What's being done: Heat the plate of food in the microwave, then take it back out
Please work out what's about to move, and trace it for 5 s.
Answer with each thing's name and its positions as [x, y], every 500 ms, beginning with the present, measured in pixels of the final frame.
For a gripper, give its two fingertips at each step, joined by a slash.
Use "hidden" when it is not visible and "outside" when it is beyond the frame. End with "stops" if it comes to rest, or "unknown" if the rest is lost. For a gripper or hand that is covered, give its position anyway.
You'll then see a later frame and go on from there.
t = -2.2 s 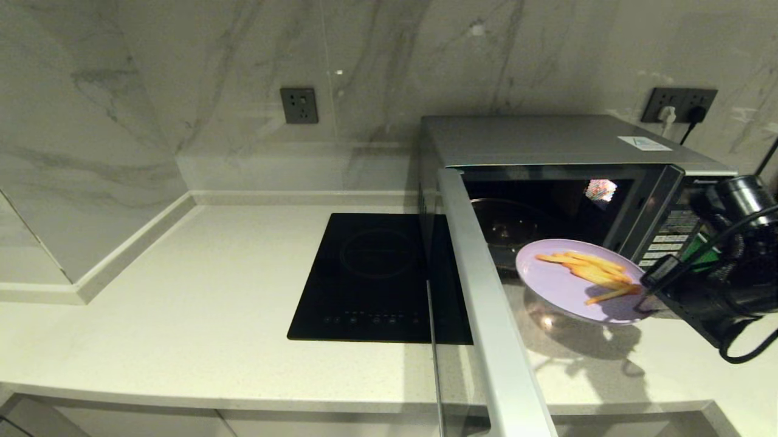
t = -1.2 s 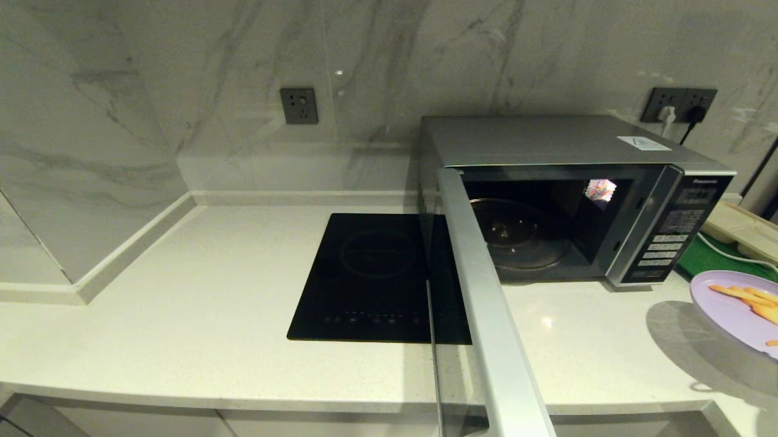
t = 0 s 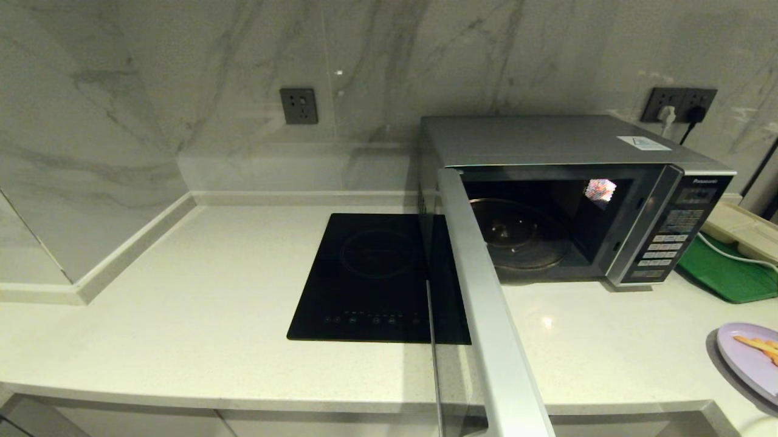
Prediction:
silver and black microwave door: [475, 328] [475, 328] [475, 328] [475, 328] [475, 328] [475, 328] [475, 328] [475, 328] [478, 328] [483, 329] [503, 329]
robot's right gripper: outside outside outside outside outside outside [740, 240]/[742, 242] [610, 211]/[612, 212] [503, 216]/[505, 216] [443, 263]/[445, 263] [467, 308]/[470, 307]

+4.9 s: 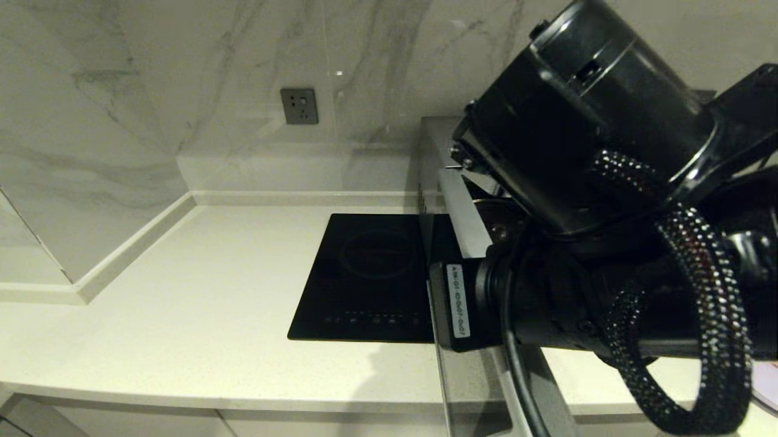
silver and black microwave door: [486, 330] [557, 322] [584, 289] [574, 256] [562, 239] [560, 236] [557, 234] stops
robot's right gripper: [452, 302]/[455, 302] [548, 292]/[551, 292] [649, 284]/[652, 285] [686, 225]/[688, 227] [711, 215]/[712, 216] [693, 210]/[694, 211] [687, 199]/[688, 200] [674, 194]/[675, 195] [672, 187]/[673, 188] [673, 185]/[674, 186] [700, 190]/[701, 191]

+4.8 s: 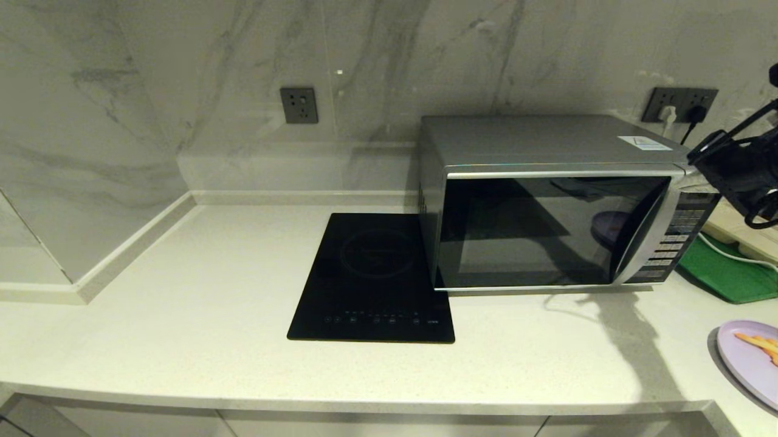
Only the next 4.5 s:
robot's right gripper: [682, 184]/[683, 185] [762, 197]/[764, 198] outside outside outside outside outside outside stops

